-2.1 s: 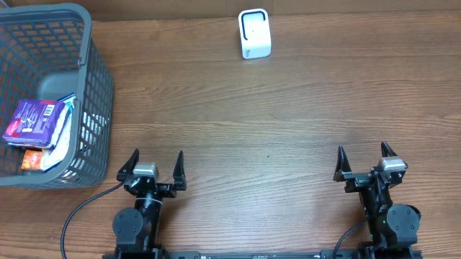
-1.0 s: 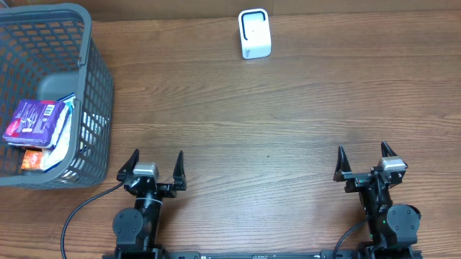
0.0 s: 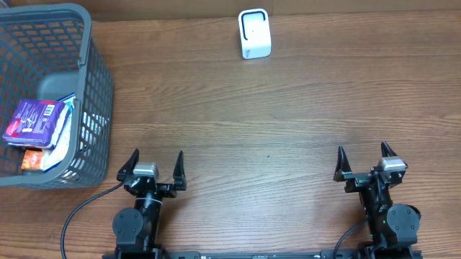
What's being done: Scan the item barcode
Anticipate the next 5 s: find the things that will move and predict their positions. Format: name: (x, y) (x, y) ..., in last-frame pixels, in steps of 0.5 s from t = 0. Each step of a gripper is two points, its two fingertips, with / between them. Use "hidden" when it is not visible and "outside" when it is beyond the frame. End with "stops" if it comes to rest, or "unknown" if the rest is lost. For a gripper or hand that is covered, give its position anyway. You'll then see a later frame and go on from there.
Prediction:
robot's left gripper: (140, 151)/(178, 153) (164, 142)/(198, 161) (141, 127)/(185, 143) (55, 48)/(112, 46) outside outside/(2, 73) (12, 123)/(52, 113) (35, 128)/(66, 124) (40, 134)/(59, 132) (46, 135)/(46, 135) outside

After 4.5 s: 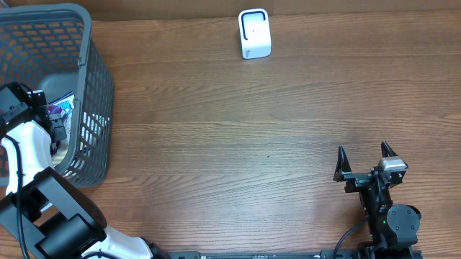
purple packet: (36, 125) (37, 124) (37, 122) (37, 123) (37, 124) (29, 117) (49, 96) (119, 68) (199, 88) (226, 115) (223, 121)
robot's left gripper: (46, 135)/(46, 135) outside outside/(17, 70) (24, 115)/(60, 100) (38, 132)/(67, 122) (46, 127)/(48, 127) outside (75, 39)/(76, 39) (211, 96)/(213, 96) (221, 122)/(223, 122) (205, 104)/(238, 110)

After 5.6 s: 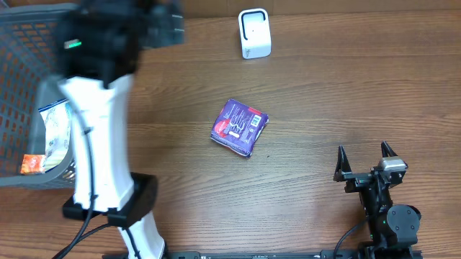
white pouch with blue edges: (63, 132) (63, 132) (63, 132) (63, 132) (63, 132) (63, 131) (50, 108) (33, 82) (46, 63) (177, 75) (284, 88)
robot's left gripper: (118, 32)/(167, 24) outside/(35, 35) (6, 94)/(42, 64) (32, 118)/(63, 93) (54, 135)/(84, 112) (64, 147)/(94, 127) (73, 131)/(73, 131) (53, 113)/(54, 113) (31, 55)/(31, 54) (198, 47)/(198, 47) (287, 108)/(287, 108)

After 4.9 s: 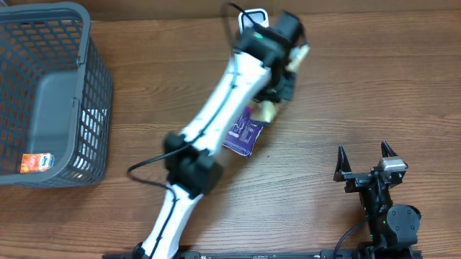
white pouch with blue edges: (282, 83) (292, 104) (290, 111) (297, 117) stops
white tube with gold cap: (88, 140) (88, 140) (88, 140) (88, 140) (88, 140) (88, 140) (87, 140) (79, 138) (62, 134) (7, 72) (120, 83)
robot's left gripper: (277, 101)/(278, 101) (283, 110)/(293, 112) (264, 81)/(292, 82) (72, 36)/(108, 17) outside/(23, 93) (46, 147)/(67, 123) (70, 158)/(90, 140) (78, 158)/(92, 146) (80, 148)/(81, 147) (5, 68)/(5, 67) (111, 27)/(112, 27)

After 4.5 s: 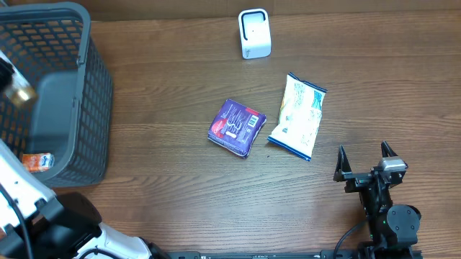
white tube with gold cap: (7, 72) (120, 83) (232, 95) (275, 104) (273, 109) stops
robot's left gripper: (5, 68)/(5, 67) (111, 27)/(112, 27) (251, 85)/(252, 85) (274, 112)/(280, 113) (261, 74)/(287, 73) (122, 23)/(157, 9) outside/(28, 45) (3, 134)/(29, 101) (25, 160)/(47, 131) (33, 169)/(48, 144) (35, 166)/(46, 148)

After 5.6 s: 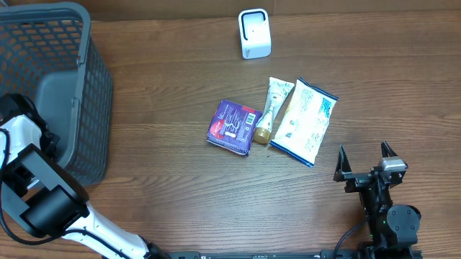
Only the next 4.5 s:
small orange packet: hidden hidden (133, 27) (209, 75) (285, 123) stops
robot's left gripper: (41, 164)/(42, 164) (18, 116)/(18, 116) (107, 39)/(108, 38) (270, 91)/(271, 91) (272, 100)/(295, 103) (224, 69)/(264, 69) (148, 83)/(195, 79) (115, 160)/(166, 160) (108, 189)/(160, 190) (109, 189)/(160, 189)

